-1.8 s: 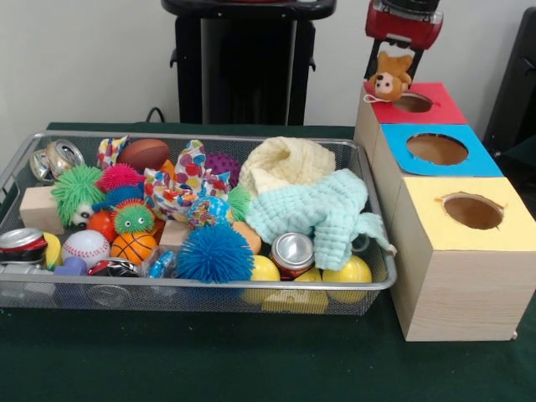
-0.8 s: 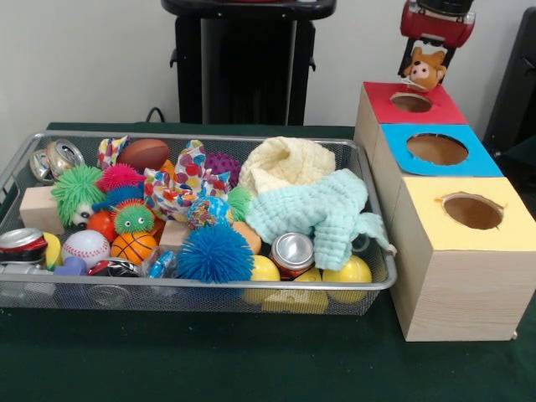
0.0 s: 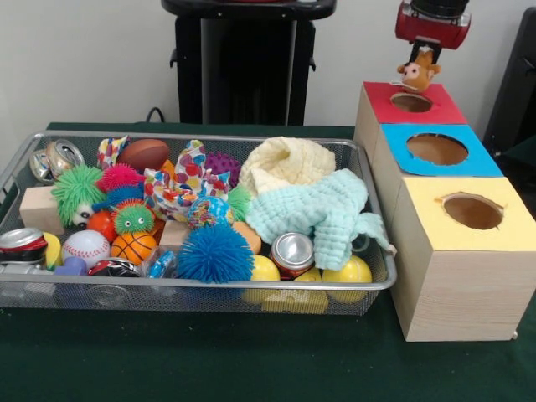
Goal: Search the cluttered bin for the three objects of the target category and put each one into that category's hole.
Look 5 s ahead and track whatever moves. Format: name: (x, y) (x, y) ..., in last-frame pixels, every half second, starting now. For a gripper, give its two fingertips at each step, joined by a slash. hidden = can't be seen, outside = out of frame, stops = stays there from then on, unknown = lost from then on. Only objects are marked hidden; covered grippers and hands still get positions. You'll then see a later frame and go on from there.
small brown plush bear: (420, 72) (408, 75) (404, 79) (404, 80) (404, 81) (405, 83) (406, 85) (409, 87) (414, 93) (416, 101) (410, 103)
gripper: (421, 81)/(405, 78) (404, 82)/(401, 81) (398, 85)/(395, 85) (399, 87)/(396, 86) (399, 87)/(396, 86) (400, 87)/(397, 87) (400, 88)/(397, 87) (402, 89)/(398, 88) (410, 98)/(406, 97) (414, 110)/(410, 109) (407, 119)/(404, 118)

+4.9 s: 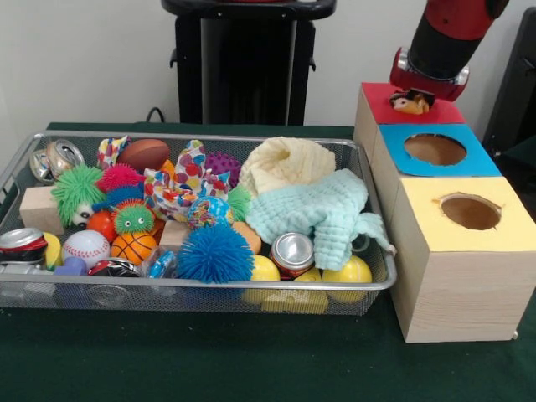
gripper: (408, 119)/(405, 118) (390, 140)/(386, 139) (397, 139)/(385, 137) (397, 139)/(385, 136) (398, 136)/(386, 134) (392, 133)/(390, 133) (393, 130)/(391, 130) (395, 114)/(392, 113) (395, 110)/(392, 110) (402, 110)/(392, 109) (412, 108)/(391, 106)

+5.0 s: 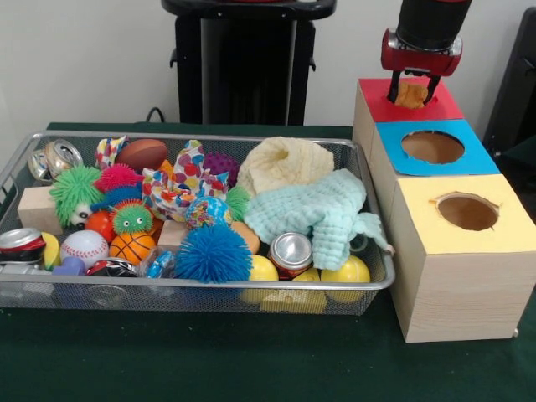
gripper: (412, 108)/(391, 106) (412, 108)/(391, 105) (415, 99)/(392, 97) (403, 71)/(374, 67) (389, 67)/(360, 62) (341, 94)/(311, 88) (288, 127)/(260, 120) (279, 152)/(252, 146) (288, 173)/(261, 168) (308, 183)/(280, 180) (343, 192)/(315, 190)

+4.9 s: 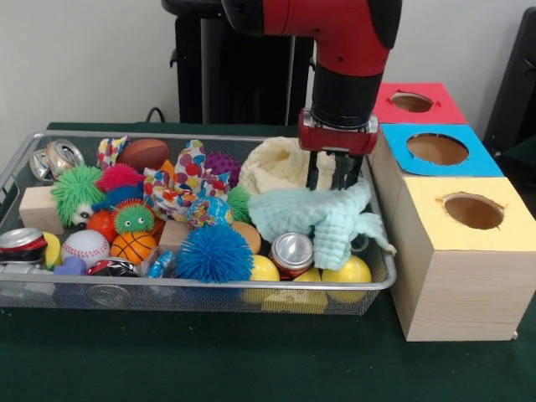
mint green cloth: (320, 218) (319, 218) (320, 213) (318, 211) (310, 213) (301, 219) (300, 221) (289, 219) (224, 210) (216, 207) (217, 195)
cream cloth: (286, 168) (285, 171) (284, 174) (283, 175) (281, 173) (277, 177) (277, 178) (261, 172) (217, 168) (206, 166) (209, 163)
colourful polka-dot cloth: (174, 180) (174, 180) (174, 180) (174, 180) (174, 180) (173, 180) (173, 180) (164, 176) (142, 166) (141, 166) (137, 165)
small globe ball: (210, 218) (210, 218) (210, 218) (210, 218) (210, 218) (210, 218) (209, 218) (197, 219) (162, 223) stops
clear crushed plastic bottle: (345, 243) (345, 240) (346, 235) (346, 234) (346, 234) (345, 234) (345, 234) (346, 234) (332, 238) stops
gripper: (336, 189)/(308, 186) (339, 205)/(312, 203) (327, 213)/(312, 212) (319, 214)/(319, 214) (296, 204)/(296, 204) (259, 193)/(259, 193) (254, 202)/(254, 202) (221, 184)/(221, 184) (160, 148)/(160, 148) (160, 141)/(160, 141) (177, 128)/(177, 128)

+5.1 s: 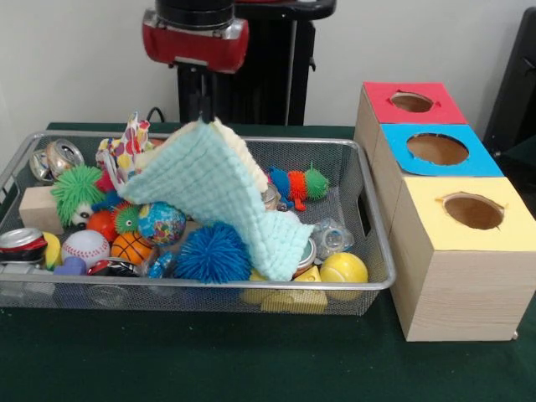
mint green cloth: (218, 193) (281, 178) (348, 157) (351, 149) (338, 170) (332, 182) (331, 183) (337, 195) stops
cream cloth: (209, 162) (276, 149) (312, 141) (317, 136) (307, 153) (306, 158) (306, 161) (301, 164) stops
clear crushed plastic bottle: (332, 238) (332, 238) (342, 235) (341, 234) (343, 237) (345, 234) stops
gripper: (193, 120)/(193, 120) (293, 97)/(293, 97) (360, 84)/(360, 84) (363, 74)/(363, 74) (336, 101)/(336, 101) (321, 124)/(321, 124) (317, 128)/(314, 128) (330, 130)/(302, 125) (324, 130)/(296, 124) (281, 142)/(252, 134) (258, 165)/(228, 157)

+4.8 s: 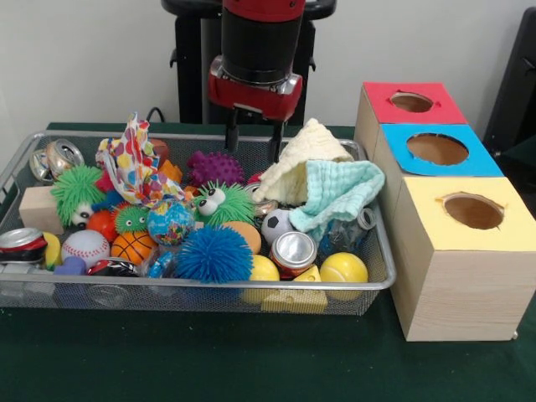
green googly-eyed puffer ball: (224, 207) (224, 207) (224, 207) (223, 209) (220, 211) (221, 211) (225, 208) (245, 201) (277, 189) (294, 181) (299, 162)
gripper: (262, 157)/(232, 149) (255, 180)/(226, 173) (253, 200)/(225, 195) (249, 212)/(221, 208) (240, 218)/(212, 213) (226, 216)/(226, 216) (223, 213)/(223, 213) (237, 190)/(237, 190) (267, 167)/(267, 167) (288, 154)/(288, 154) (295, 137)/(295, 137)

